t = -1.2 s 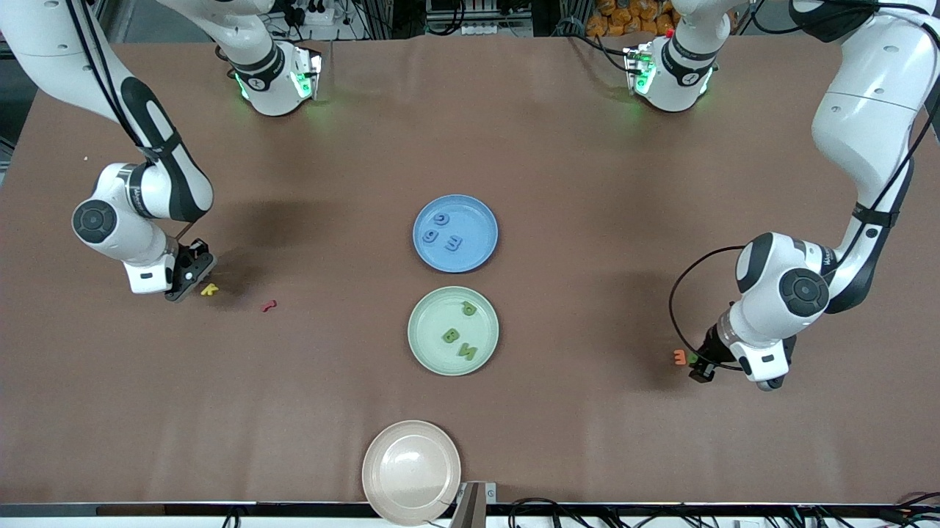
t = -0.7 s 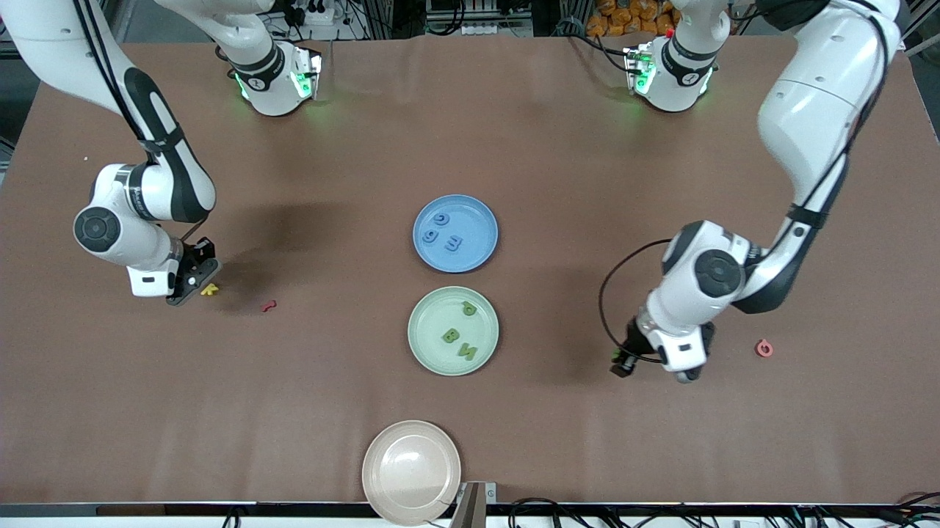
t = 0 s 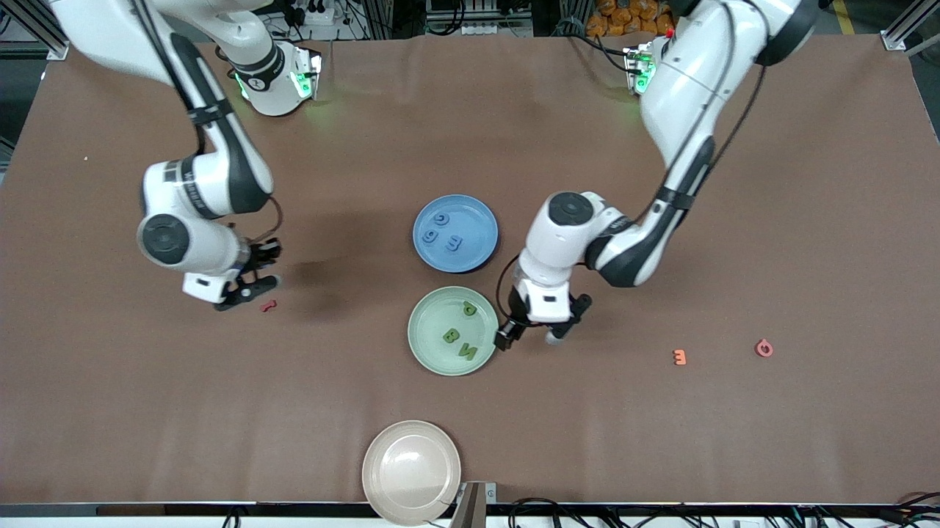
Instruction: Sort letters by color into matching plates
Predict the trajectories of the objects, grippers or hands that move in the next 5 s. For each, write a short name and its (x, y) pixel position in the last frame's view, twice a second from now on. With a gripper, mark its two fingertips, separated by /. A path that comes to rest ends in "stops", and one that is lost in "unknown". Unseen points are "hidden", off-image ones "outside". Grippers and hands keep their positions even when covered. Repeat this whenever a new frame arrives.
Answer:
robot's left gripper: (506, 348)/(514, 339) (473, 341)/(487, 331) (513, 370)/(542, 348) (602, 384)/(639, 367) (651, 350)/(687, 329) (648, 300)/(685, 280) (679, 272)/(726, 263) (688, 225)/(739, 223) (696, 185)/(753, 190) (741, 181)/(805, 187) (757, 197)/(820, 200)
robot's right gripper: (259, 264)/(270, 259) (334, 244)/(346, 242) (399, 237)/(410, 237) (436, 231)/(447, 233) (435, 228)/(461, 232) (408, 226)/(448, 229) (349, 203)/(396, 209) (239, 186)/(294, 189) (133, 214)/(189, 208) (105, 219)/(162, 210) (69, 218)/(131, 211)

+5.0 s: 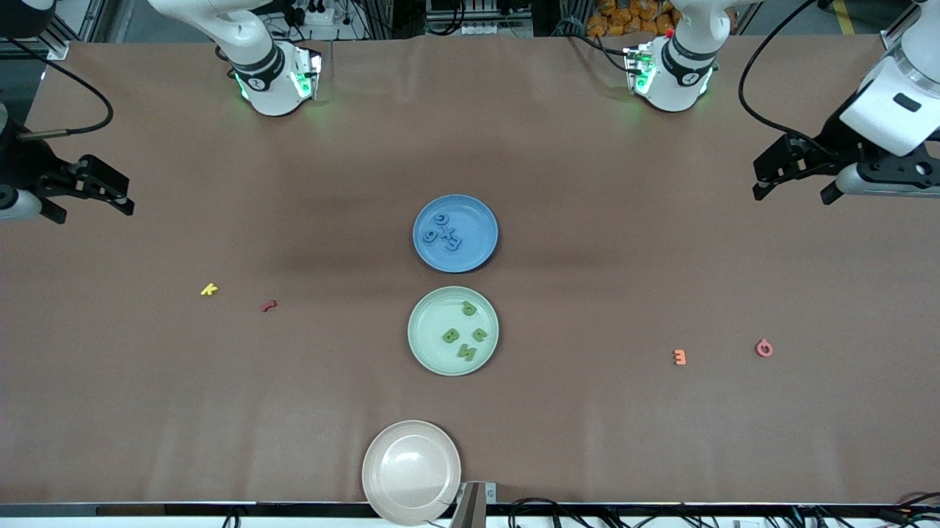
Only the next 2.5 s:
robot's left gripper: (757, 197)/(820, 200) (768, 193)/(830, 195) (789, 189)/(852, 188) (784, 187)/(848, 186) (782, 195)/(844, 194) (782, 196)/(844, 195)

